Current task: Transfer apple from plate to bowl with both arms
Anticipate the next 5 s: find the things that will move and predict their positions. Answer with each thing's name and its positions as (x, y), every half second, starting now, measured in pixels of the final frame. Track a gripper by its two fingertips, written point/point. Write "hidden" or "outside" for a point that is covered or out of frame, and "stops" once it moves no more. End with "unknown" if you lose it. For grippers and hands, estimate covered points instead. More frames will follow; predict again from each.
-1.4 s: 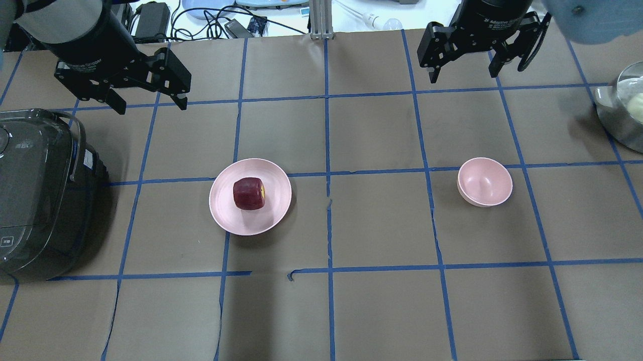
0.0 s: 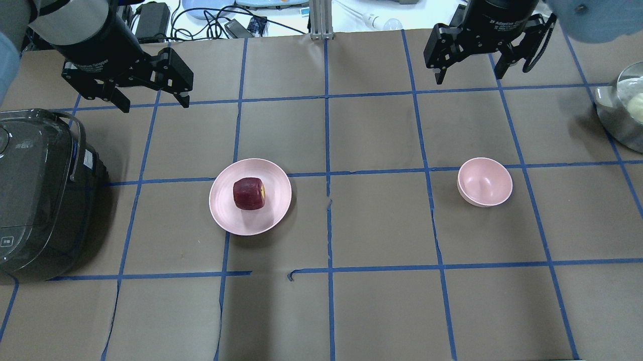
red apple: (249, 194) (249, 194) (249, 194) (249, 194) (249, 194) (249, 194) (248, 190) (246, 177) (244, 164) (264, 161) (316, 171)
small pink bowl: (484, 182) (484, 182) (484, 182) (484, 182) (481, 182) (479, 183) (467, 184) (432, 188) (397, 191) (377, 193) (377, 193)
robot's left gripper: (131, 108)/(185, 103) (131, 110)/(186, 104) (133, 111)/(187, 105) (152, 130)/(202, 122) (200, 166)/(242, 159) (224, 182)/(261, 177) (231, 197)/(266, 192) (235, 194)/(261, 190) (224, 162)/(252, 161) (247, 161)/(276, 159) (305, 168)/(333, 164)
robot's right gripper: (441, 78)/(496, 75) (518, 75)/(573, 71) (557, 87)/(611, 85) (523, 132)/(569, 131) (491, 182)/(525, 181) (498, 190)/(508, 189) (482, 180)/(484, 180) (413, 185)/(415, 185) (396, 191)/(402, 191) (392, 149)/(429, 149) (416, 96)/(468, 94)

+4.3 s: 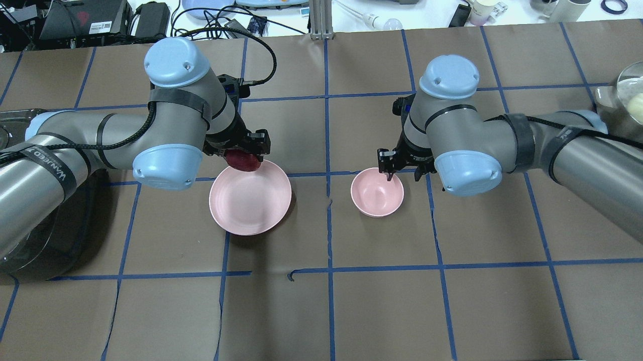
red apple: (242, 156) (294, 167) (345, 177) (366, 187) (374, 197) (373, 193) stops
robot's left gripper: (233, 159)/(262, 158) (277, 163)/(306, 159) (336, 178)/(364, 172) (359, 193)/(386, 187) (357, 192)/(386, 186) (355, 186)/(392, 179) (302, 188)/(339, 183) (269, 181)/(307, 176) (208, 166)/(249, 162) (136, 128)/(190, 126) (128, 112)/(184, 110)
robot's right gripper: (391, 174)/(414, 175) (406, 115)/(453, 114) (419, 81)/(475, 79) (419, 78)/(475, 75) stops

